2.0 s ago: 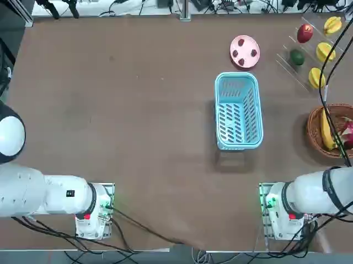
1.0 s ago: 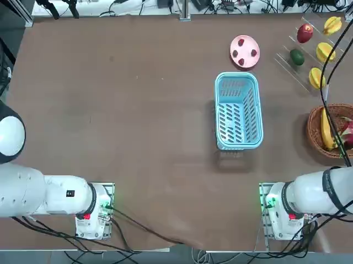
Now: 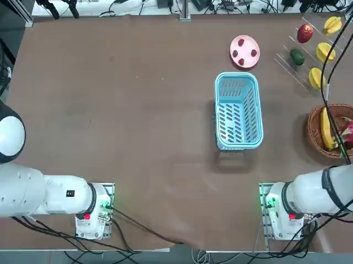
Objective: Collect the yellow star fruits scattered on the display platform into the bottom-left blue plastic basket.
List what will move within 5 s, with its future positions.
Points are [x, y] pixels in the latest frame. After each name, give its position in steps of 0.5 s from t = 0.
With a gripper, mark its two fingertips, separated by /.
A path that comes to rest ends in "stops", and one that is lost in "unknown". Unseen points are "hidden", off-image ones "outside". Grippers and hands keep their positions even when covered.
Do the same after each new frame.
right gripper: [302, 12]/[321, 9] [310, 7]/[328, 5] [316, 4]/[333, 3] outside outside outside outside outside [339, 12]/[349, 22] [335, 12]/[343, 23] [333, 13]/[341, 23]

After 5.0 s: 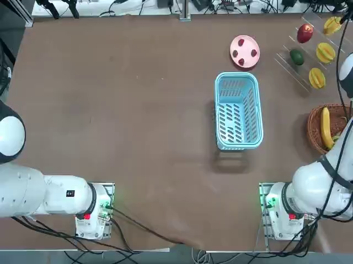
yellow star fruit: [333, 25] [333, 25] [333, 25] [333, 25] [333, 26] [339, 12] [319, 13] [291, 24] [266, 41] [239, 76] [238, 100]
right gripper: [333, 13]/[341, 23] [331, 16]/[338, 26] [330, 19]/[336, 27] [331, 20]/[336, 26] [332, 21]/[336, 26] [338, 6]/[344, 11] [318, 6]/[325, 10] [290, 17]/[297, 20] [265, 35]/[272, 37] [237, 71]/[244, 71] [239, 71]/[250, 70]

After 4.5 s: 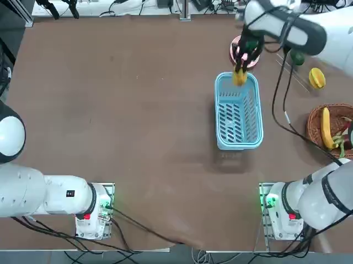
yellow star fruit: [239, 76] [238, 100] [236, 124] [234, 135] stops
right gripper: [237, 71]/[244, 71] [239, 71]/[250, 70] [242, 71]/[256, 68] [260, 62]/[276, 57] [292, 47]/[306, 39] [308, 45]/[319, 38] [318, 45]/[326, 39] [329, 45]/[333, 40] [327, 47]/[331, 42] [326, 49]/[330, 44] [324, 51]/[329, 46]

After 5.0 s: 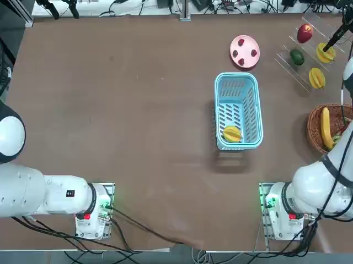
yellow star fruit: [325, 52] [326, 53] [326, 53] [327, 47] [329, 40] [325, 34] [308, 34] [280, 52] [253, 74] [244, 94] [233, 99]
right gripper: [324, 51]/[329, 46] [325, 51]/[329, 46] [325, 51]/[329, 47] [327, 45]/[330, 41] [328, 38]/[332, 35] [324, 31]/[328, 27] [306, 29]/[312, 27] [277, 47]/[284, 46] [250, 68]/[258, 69] [241, 88]/[248, 89] [238, 89]/[248, 90]

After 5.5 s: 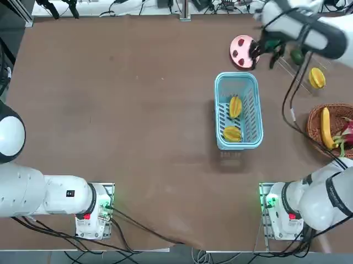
yellow star fruit: [317, 78] [317, 78] [317, 78] [317, 78] [317, 78] [317, 78] [317, 78] [317, 78] [317, 78] [316, 78] [316, 71]
right gripper: [253, 69]/[271, 68] [281, 58]/[299, 56] [301, 56]/[319, 54] [314, 60]/[329, 57] [317, 68]/[330, 64] [316, 71]/[328, 69] [314, 74]/[327, 71] [313, 76]/[325, 73] [314, 76]/[323, 74] [315, 76]/[322, 73] [315, 68]/[323, 65]

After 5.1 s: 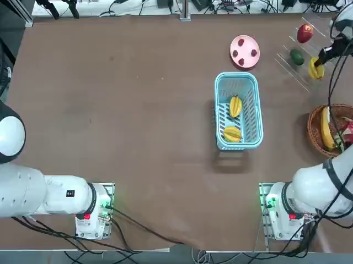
yellow star fruit: [316, 69] [307, 56] [283, 65] [260, 74] [240, 85] [230, 101] [224, 109] stops
right gripper: [316, 66]/[323, 63] [307, 52]/[314, 50] [283, 60]/[290, 60] [258, 69]/[265, 70] [239, 75]/[247, 76] [234, 72]/[248, 74] [241, 58]/[259, 60] [262, 39]/[281, 40] [281, 27]/[300, 28] [290, 19]/[310, 21] [294, 15]/[314, 17]

